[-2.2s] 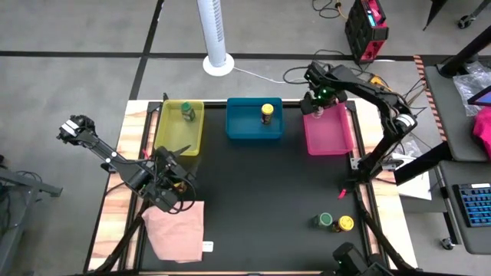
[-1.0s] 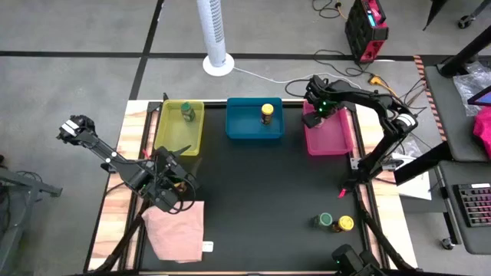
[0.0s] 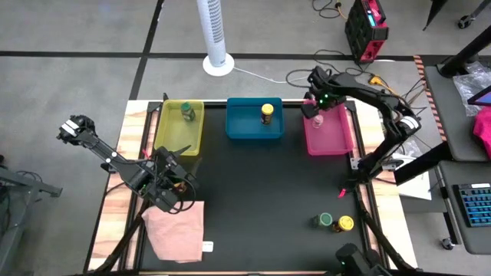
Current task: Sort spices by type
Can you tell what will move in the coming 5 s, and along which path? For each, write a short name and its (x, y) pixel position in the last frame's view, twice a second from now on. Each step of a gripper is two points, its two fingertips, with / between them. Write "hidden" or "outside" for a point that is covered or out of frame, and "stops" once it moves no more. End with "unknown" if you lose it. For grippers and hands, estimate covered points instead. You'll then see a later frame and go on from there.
left gripper: (191, 146)/(202, 159) (199, 157)/(208, 172) (204, 169)/(210, 186) (205, 182)/(208, 201) (194, 183)/(196, 201) (180, 177)/(182, 195) (175, 176)/(177, 194) (175, 178)/(177, 195) (178, 179)/(178, 196) stops
right gripper: (309, 119)/(325, 111) (298, 138)/(304, 127) (291, 156)/(292, 144) (291, 173)/(290, 164) (291, 181)/(288, 174) stops

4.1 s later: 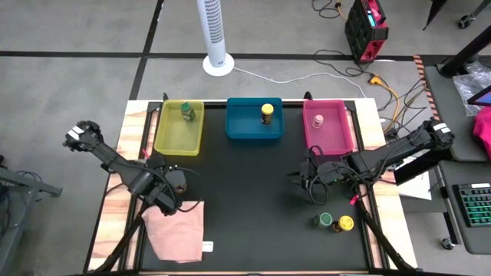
yellow-capped spice bottle: (177, 185) (178, 185) (179, 185) (180, 185) (180, 185) (180, 185) (189, 186) (210, 151) (224, 124) (237, 107) (244, 102)
left gripper: (178, 179)/(178, 196) (179, 179)/(178, 195) (180, 179)/(179, 194) (181, 179)/(180, 193) (182, 181)/(180, 191) (182, 181)/(180, 191) (191, 182)/(188, 192) (213, 147)/(210, 157) (227, 120)/(224, 130) (241, 105)/(236, 113) (247, 101)/(240, 107)
right gripper: (290, 182)/(287, 175) (290, 182)/(287, 175) (291, 182)/(287, 174) (291, 182)/(288, 174) (291, 182)/(288, 174) (291, 182)/(288, 174) (291, 182)/(288, 174) (295, 182)/(291, 173) (298, 182)/(294, 174) stops

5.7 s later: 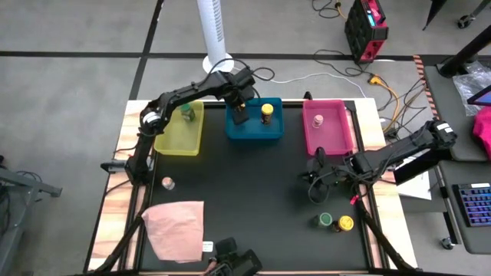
left gripper: (245, 108)/(236, 113) (243, 109)/(234, 113) (242, 109)/(233, 114) (242, 110)/(232, 115) (243, 110)/(230, 115) (245, 108)/(229, 115) (246, 106)/(230, 113) (247, 103)/(230, 111) (228, 130)/(219, 144) (209, 157)/(208, 177) (192, 169)/(188, 190)
right gripper: (301, 182)/(298, 176) (301, 182)/(298, 176) (301, 182)/(298, 176) (301, 182)/(298, 176) (301, 182)/(298, 176) (301, 182)/(298, 176) (301, 182)/(298, 176) (301, 182)/(298, 176) (299, 180)/(296, 173) (297, 178)/(293, 171) (293, 174)/(289, 169)

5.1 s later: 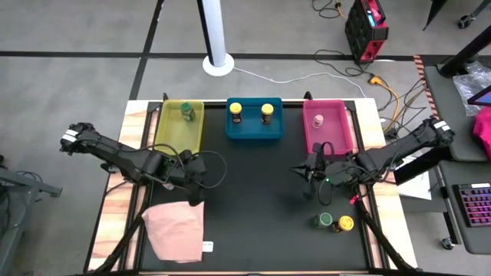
pink-capped spice bottle: (168, 183) (168, 183) hidden hidden hidden hidden hidden hidden (239, 177) (250, 178) (259, 180)
left gripper: (189, 170)/(184, 191) (176, 173)/(169, 192) (172, 174)/(164, 191) (171, 175)/(164, 190) (170, 177)/(165, 189) (170, 178)/(166, 188) (180, 177)/(176, 186) (202, 174)/(200, 183) (241, 172)/(241, 182) (252, 173)/(251, 183) (261, 176)/(261, 186)
right gripper: (292, 173)/(288, 169) (304, 176)/(300, 166) (300, 181)/(296, 167) (298, 183)/(293, 168) (297, 183)/(293, 168) (297, 183)/(292, 168) (295, 184)/(291, 169) (290, 185)/(286, 170) (280, 189)/(278, 174) (276, 191)/(276, 176) (274, 194)/(273, 172)

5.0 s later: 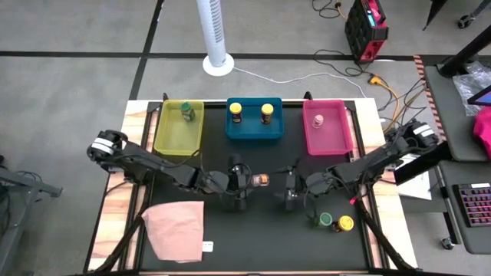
left gripper: (261, 176)/(261, 186) (262, 176)/(262, 186) (262, 176)/(262, 186) (262, 176)/(262, 186) (261, 175)/(261, 188) (260, 173)/(260, 191) (261, 172)/(260, 193) (269, 177)/(267, 196) (266, 176)/(265, 192) (260, 173)/(261, 188) (255, 169)/(257, 185)
right gripper: (274, 194)/(273, 172) (268, 193)/(269, 173) (267, 192)/(268, 174) (267, 192)/(268, 174) (266, 191)/(267, 175) (265, 191)/(267, 175) (264, 192)/(265, 176) (260, 196)/(261, 178) (259, 192)/(261, 176) (257, 189)/(261, 172) (255, 186)/(260, 168)

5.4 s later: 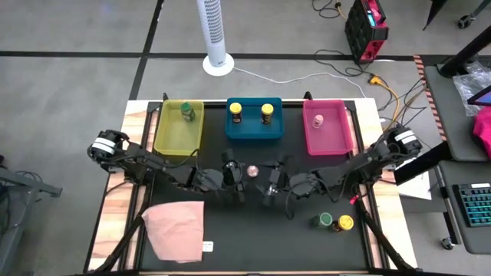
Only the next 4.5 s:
pink-capped spice bottle: (252, 172) (257, 167) (261, 163) (277, 152) (311, 130) (324, 127) (324, 129) (323, 131) stops
left gripper: (250, 166)/(254, 182) (250, 166)/(255, 182) (250, 165)/(256, 181) (248, 163)/(255, 180) (244, 159)/(251, 178) (244, 153)/(251, 171) stops
right gripper: (253, 184)/(260, 164) (256, 177)/(262, 161) (258, 170)/(265, 159) (273, 157)/(279, 148) (308, 135)/(313, 126) (321, 132)/(324, 123) (322, 135)/(324, 125) (321, 137)/(323, 127) stops

